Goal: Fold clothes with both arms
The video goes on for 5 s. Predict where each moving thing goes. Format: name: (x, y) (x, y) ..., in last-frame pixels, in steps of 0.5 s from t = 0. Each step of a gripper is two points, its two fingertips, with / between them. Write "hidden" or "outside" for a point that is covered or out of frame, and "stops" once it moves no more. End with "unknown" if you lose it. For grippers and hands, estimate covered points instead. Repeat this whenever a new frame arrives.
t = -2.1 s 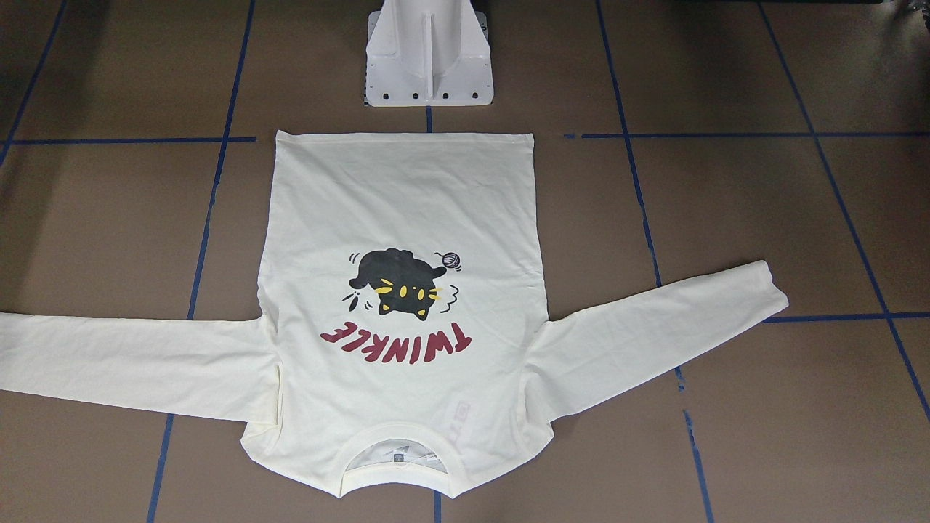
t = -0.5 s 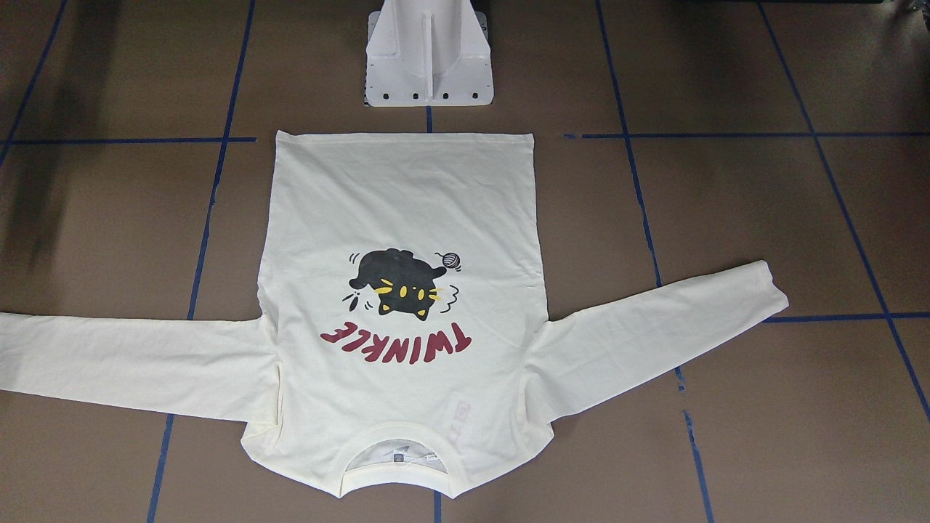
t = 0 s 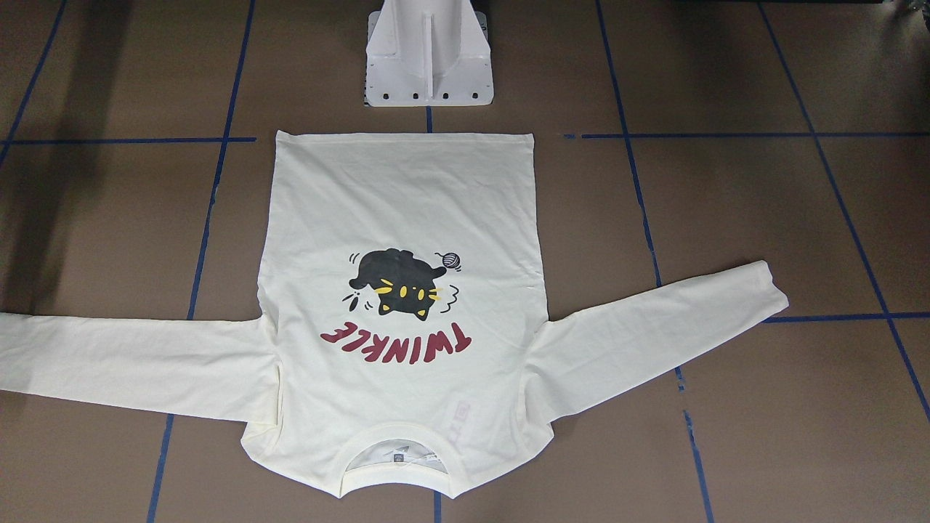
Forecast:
white long-sleeve shirt: (398, 315) (398, 315) (398, 315) (398, 315) (398, 315) (399, 315) (403, 315) (417, 315) (432, 315) stops
robot's right gripper: outside (1, 339)/outside (9, 338)/outside (8, 339)/outside outside outside (24, 354)/(22, 354) (179, 342)/(177, 342) (378, 316)/(376, 316) (522, 234)/(520, 235) (519, 238)/(517, 239)

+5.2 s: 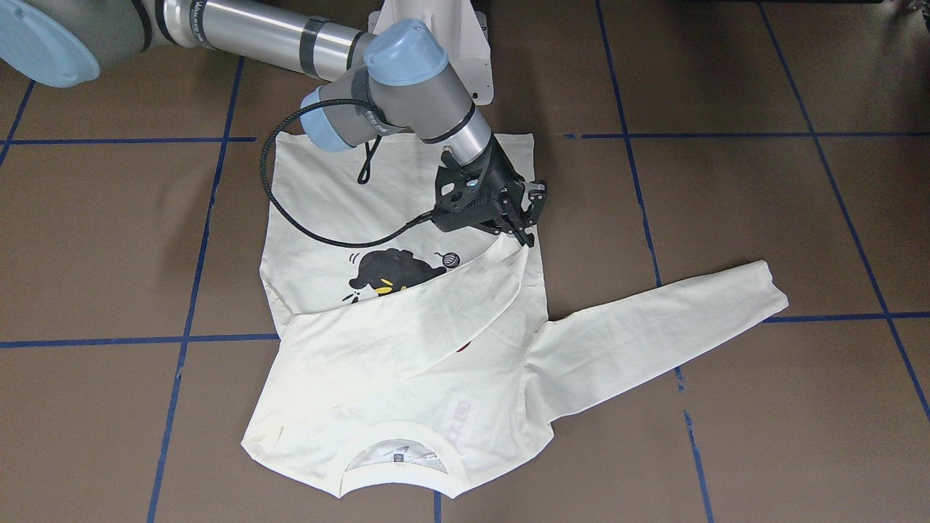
robot's left gripper: outside outside outside (871, 268)/(823, 273) (815, 277)/(773, 289) (791, 282)/(752, 293) (786, 283)/(752, 293) (777, 286)/(757, 292) (772, 285)/(754, 291) (759, 287)/(758, 287) (741, 277)/(740, 278)
robot's right gripper: (532, 243)/(530, 244) (580, 229)/(551, 238) (564, 238)/(509, 250) (380, 273)/(321, 278) (205, 282)/(140, 289) (128, 281)/(62, 290) (123, 281)/(57, 290) (124, 281)/(58, 290) (124, 281)/(58, 291) (124, 282)/(58, 290) (110, 277)/(45, 285)

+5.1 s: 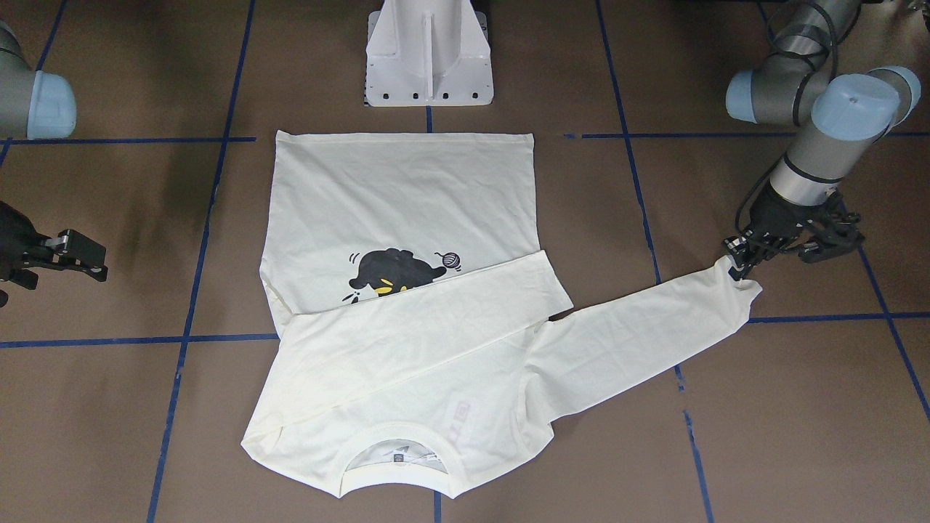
white long-sleeve shirt: (437, 315) (424, 315) (411, 315) (406, 314) stops
robot's left gripper: (735, 279)/(734, 279) (651, 299)/(650, 299) (469, 257)/(468, 257) (344, 243)/(342, 243) (314, 255)/(313, 255) (282, 253)/(269, 254) (305, 251)/(250, 251) (395, 274)/(340, 274) (531, 235)/(479, 229) (580, 189)/(527, 181) (583, 180)/(529, 171)
robot's right gripper: (104, 276)/(39, 283) (54, 263)/outside (44, 259)/outside (43, 260)/outside (43, 260)/outside (47, 260)/outside (59, 262)/outside (135, 254)/(79, 257) (207, 200)/(157, 200) (279, 166)/(235, 163) (302, 148)/(260, 146)

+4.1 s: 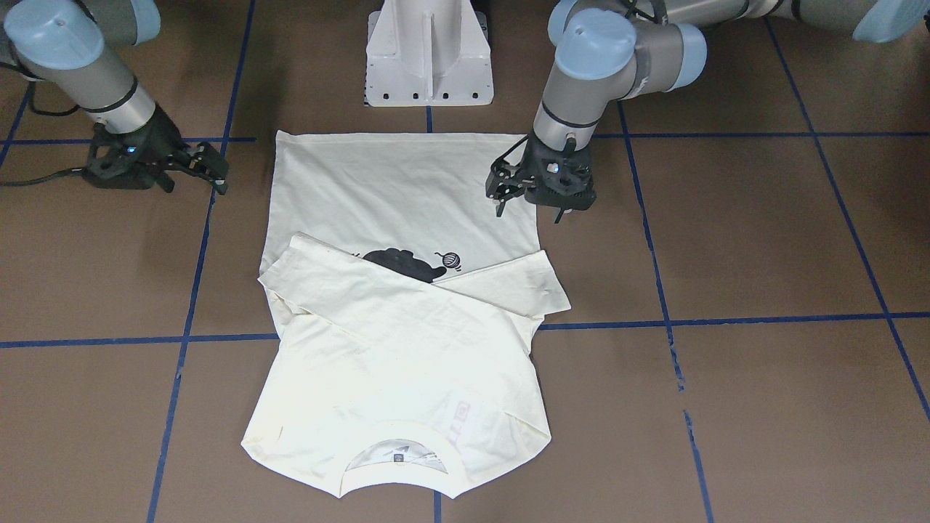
robot's left gripper: (550, 222)/(498, 215) (582, 186)/(529, 178) (583, 179)/(529, 170) (584, 178)/(530, 169) (587, 178)/(534, 170) (590, 176)/(538, 172) (550, 134)/(510, 140) (541, 125)/(510, 133) (545, 136)/(515, 144) (542, 138)/(516, 145) (531, 141)/(522, 143)
robot's right gripper: (224, 191)/(175, 189) (288, 160)/(245, 157) (303, 147)/(262, 145) (299, 148)/(274, 146) (291, 146)/(289, 146) stops

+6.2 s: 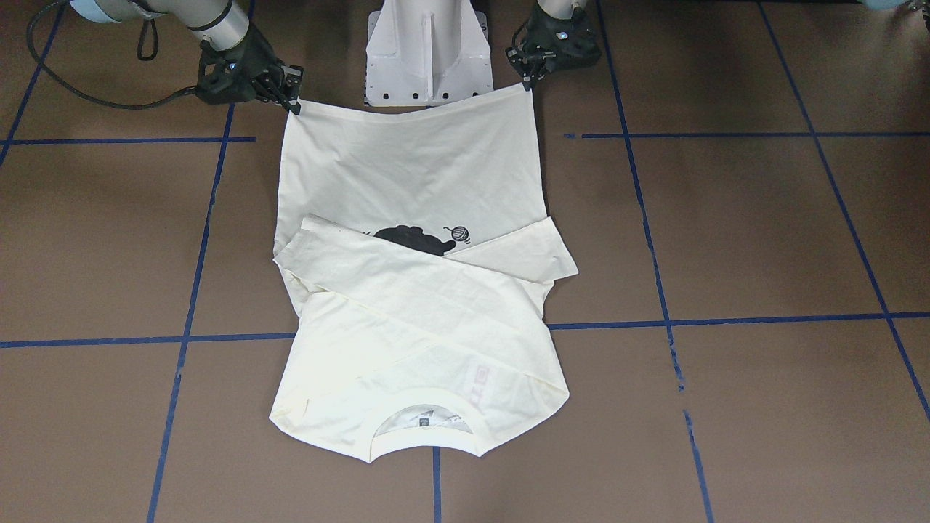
white long-sleeve shirt: (418, 276) (416, 219) (415, 206) (416, 208) (422, 236) (427, 262) (426, 266) (425, 269) stops
robot's left gripper: (527, 88)/(526, 88) (532, 42)/(531, 42) (532, 35)/(532, 35) (528, 41)/(528, 41) (539, 74)/(538, 74) (557, 154)/(556, 154) (592, 222)/(591, 222) (588, 272)/(587, 272) (587, 291)/(586, 292) stops
robot's right gripper: (297, 112)/(296, 112) (258, 77)/(257, 77) (246, 72)/(245, 72) (263, 92)/(262, 92) (282, 145)/(281, 145) (285, 237)/(284, 237) (277, 304)/(276, 304) (293, 327)/(292, 327) (293, 331)/(292, 331) (277, 337)/(276, 337) (279, 338)/(278, 338)

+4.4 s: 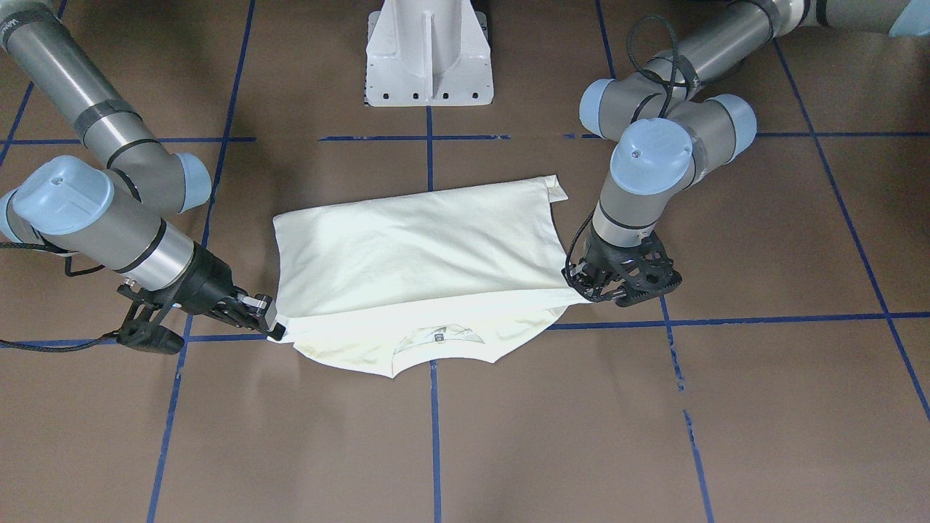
white long-sleeve shirt: (423, 273) (423, 274) (423, 274) (423, 275) (423, 275) (423, 275) (422, 274) (420, 273) (418, 272) (403, 257) (375, 227)
robot's left gripper: (590, 295)/(590, 295) (590, 296)/(589, 296) (588, 296)/(587, 296) (601, 288)/(572, 297) (610, 273)/(560, 286) (608, 263)/(558, 275) (604, 259)/(554, 272) stops
robot's right gripper: (282, 335)/(281, 335) (277, 338)/(276, 338) (283, 337)/(281, 337) (290, 334)/(273, 333) (306, 287)/(266, 289) (315, 236)/(273, 233) (310, 230)/(267, 224) (303, 235)/(269, 229) (288, 231)/(285, 230) (275, 168)/(274, 168) (268, 99)/(267, 99)

